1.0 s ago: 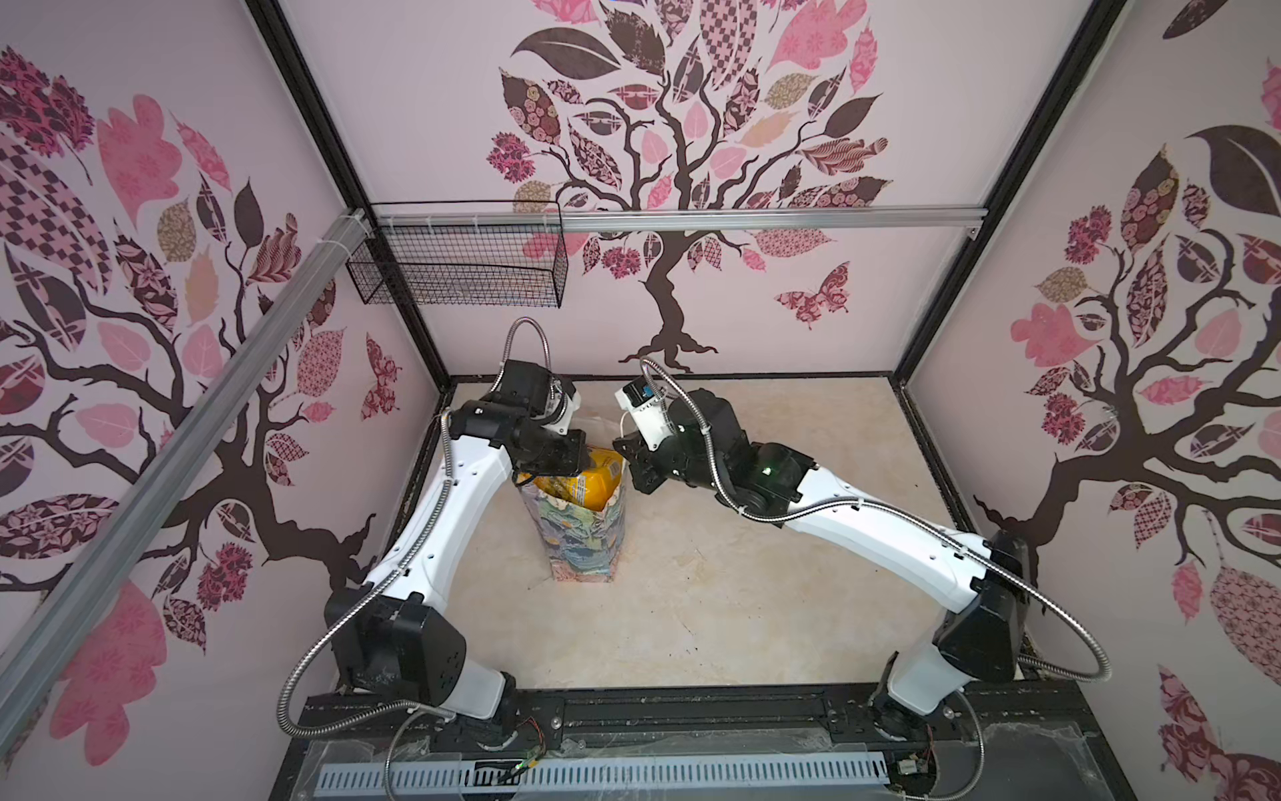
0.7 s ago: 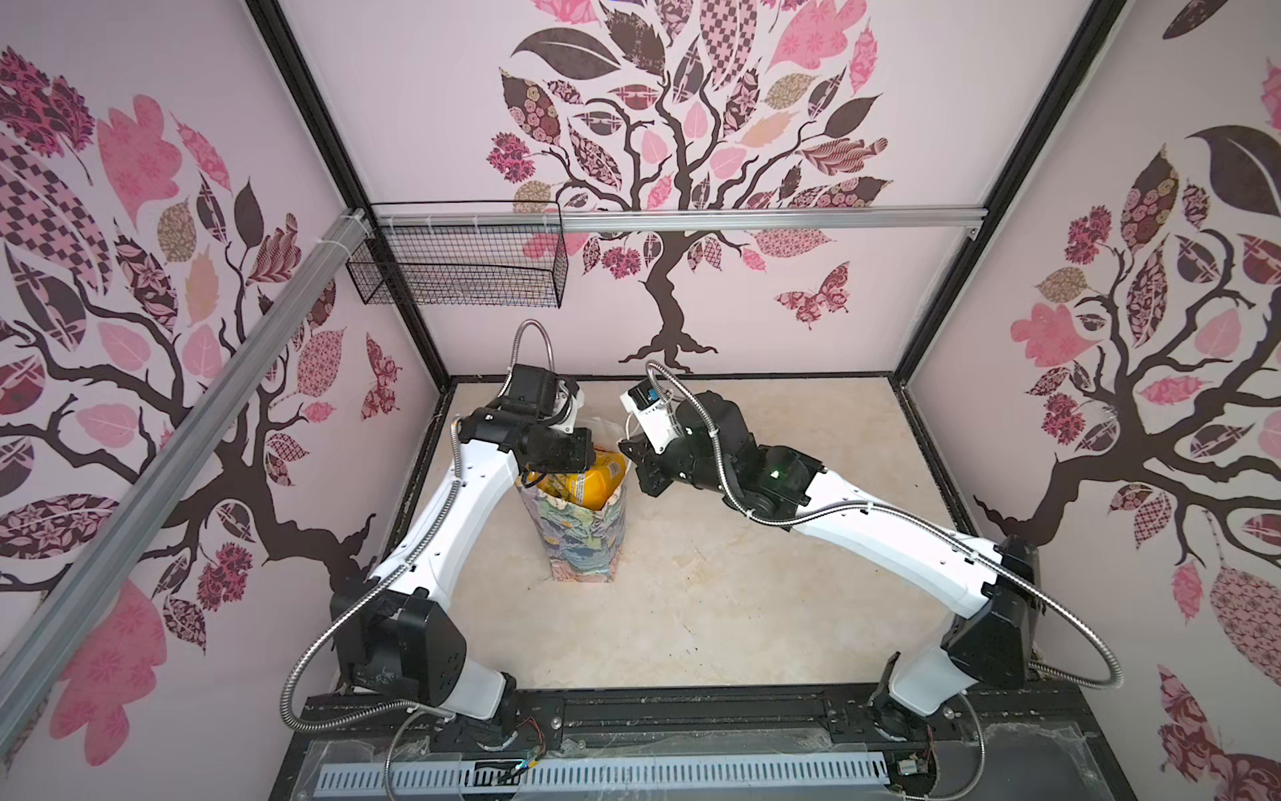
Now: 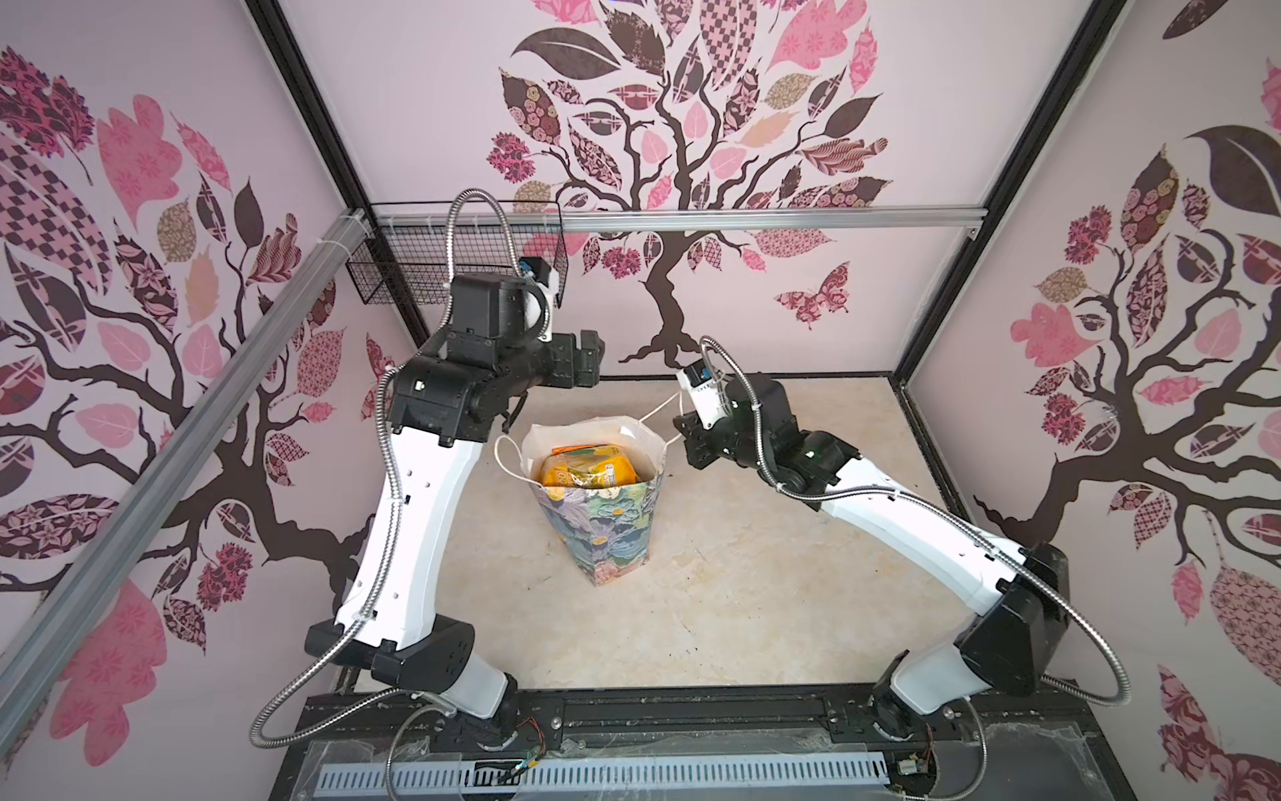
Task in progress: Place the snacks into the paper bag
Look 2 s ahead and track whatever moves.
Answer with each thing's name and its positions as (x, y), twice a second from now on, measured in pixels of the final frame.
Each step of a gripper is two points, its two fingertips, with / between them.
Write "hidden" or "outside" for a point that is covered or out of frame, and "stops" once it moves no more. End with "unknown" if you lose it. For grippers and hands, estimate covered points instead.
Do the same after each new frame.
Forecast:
floral paper bag: (596, 499) (654, 494) (669, 493) stops
yellow snack packet: (588, 473) (649, 471) (667, 475) stops
left gripper: (598, 340)/(596, 378) (558, 368)/(561, 404) (538, 415)/(544, 450) (514, 489)/(523, 516) (524, 493)/(533, 522)
right gripper: (675, 425)/(679, 437) (729, 443)/(734, 462) (761, 455)/(769, 494) (833, 485)/(824, 517) (833, 495)/(823, 523)

